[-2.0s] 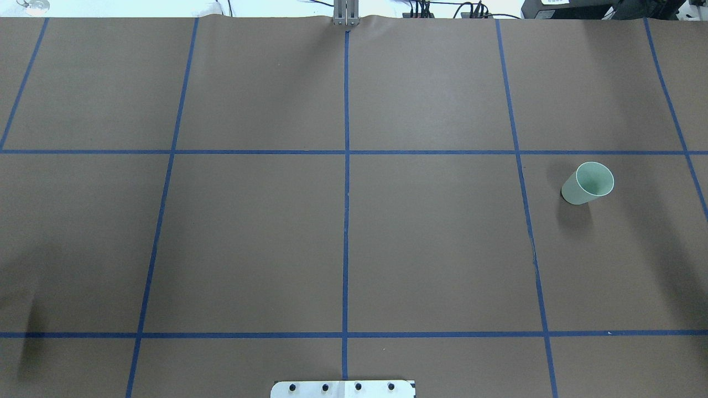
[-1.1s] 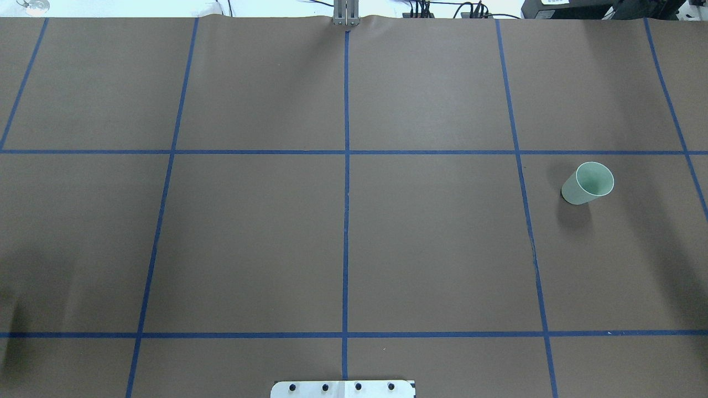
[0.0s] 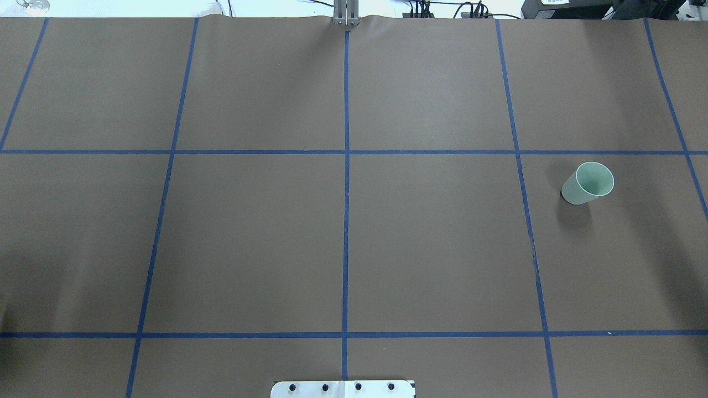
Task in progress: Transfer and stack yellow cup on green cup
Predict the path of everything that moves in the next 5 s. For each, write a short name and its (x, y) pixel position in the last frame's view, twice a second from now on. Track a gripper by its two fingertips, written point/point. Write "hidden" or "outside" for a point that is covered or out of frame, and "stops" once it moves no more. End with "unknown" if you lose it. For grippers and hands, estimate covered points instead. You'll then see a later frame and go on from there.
yellow cup: hidden hidden hidden hidden hidden hidden (104, 64) (172, 62) (267, 109) (285, 130) (287, 144)
robot's left gripper: outside outside outside outside outside outside (63, 72)/(99, 70) (162, 61)/(194, 63) (270, 107)/(299, 115) (275, 135)/(298, 153) (279, 141)/(300, 162)
robot's right gripper: outside outside outside outside outside outside outside outside outside (669, 119)/(704, 120) (553, 92)/(590, 97)

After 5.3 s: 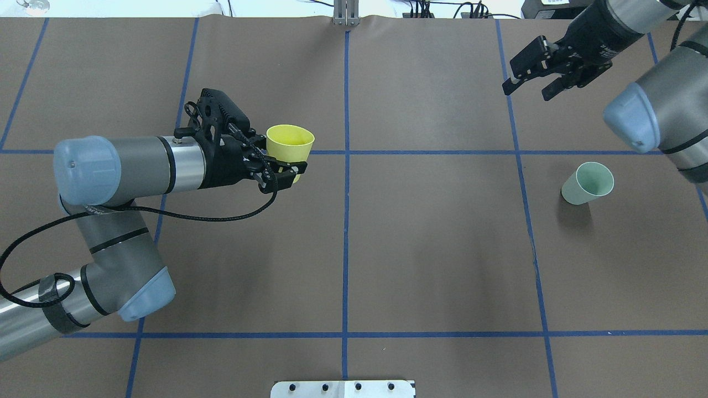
yellow cup: (289, 153) (309, 165) (329, 177) (350, 189) (351, 189) (353, 188) (356, 186) stops
robot's left gripper: (285, 144)/(305, 166) (301, 150)/(322, 173) (327, 173)/(343, 200) (347, 179)/(360, 210) (349, 179)/(362, 209) (351, 178)/(364, 208) stops
robot's right gripper: (504, 92)/(541, 97) (424, 119)/(462, 122) (383, 148)/(421, 149) (359, 166)/(394, 166) (359, 170)/(391, 170) (362, 174)/(390, 174) (364, 178)/(386, 178) (370, 180)/(379, 180) (372, 180)/(378, 180) stops

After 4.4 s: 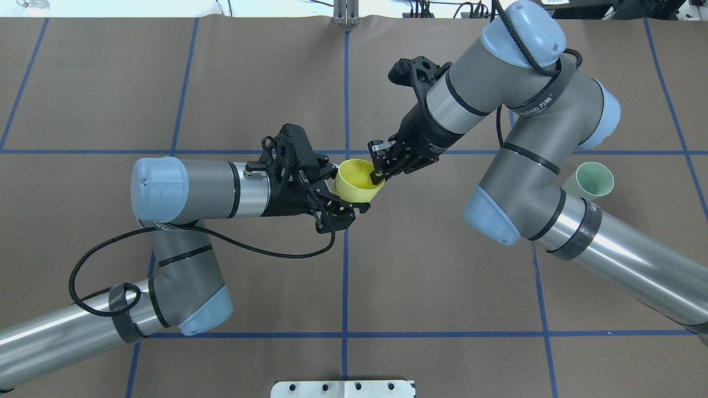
yellow cup: (358, 186) (360, 185) (362, 185) (383, 167) (460, 116) (533, 90) (598, 120) (610, 139) (608, 149) (603, 158) (598, 167)
robot's left gripper: (355, 176)/(369, 206) (353, 176)/(369, 205) (349, 171)/(370, 208) (347, 170)/(369, 207) (334, 171)/(355, 207) (287, 153)/(311, 183) (255, 134)/(284, 160) (234, 122)/(265, 147) stops
robot's right gripper: (374, 180)/(377, 180) (377, 180)/(379, 180) (379, 180)/(381, 180) (403, 162)/(404, 162) (478, 114)/(480, 115) (551, 83)/(553, 83) (616, 112)/(618, 112) (631, 133)/(632, 133) (628, 142)/(630, 142) (622, 151)/(624, 151) (623, 154)/(625, 154)

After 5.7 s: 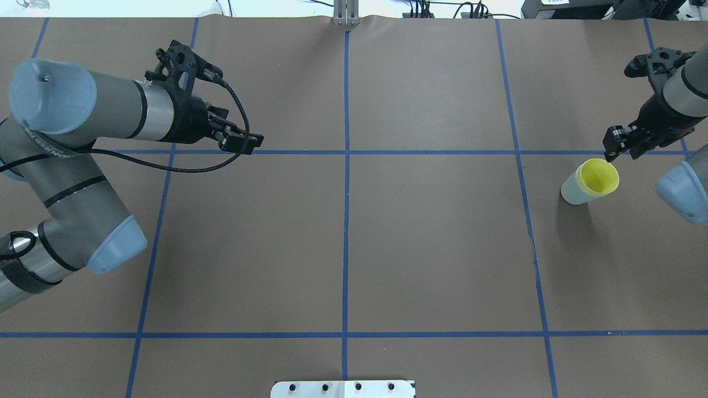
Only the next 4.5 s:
robot's left gripper: (229, 117)/(261, 141) (203, 100)/(236, 122) (83, 49)/(124, 69) outside/(15, 57) outside outside outside outside stops
robot's right gripper: (610, 158)/(627, 155) (599, 153)/(643, 147) (616, 131)/(661, 126) (693, 126)/outside outside outside outside outside outside outside

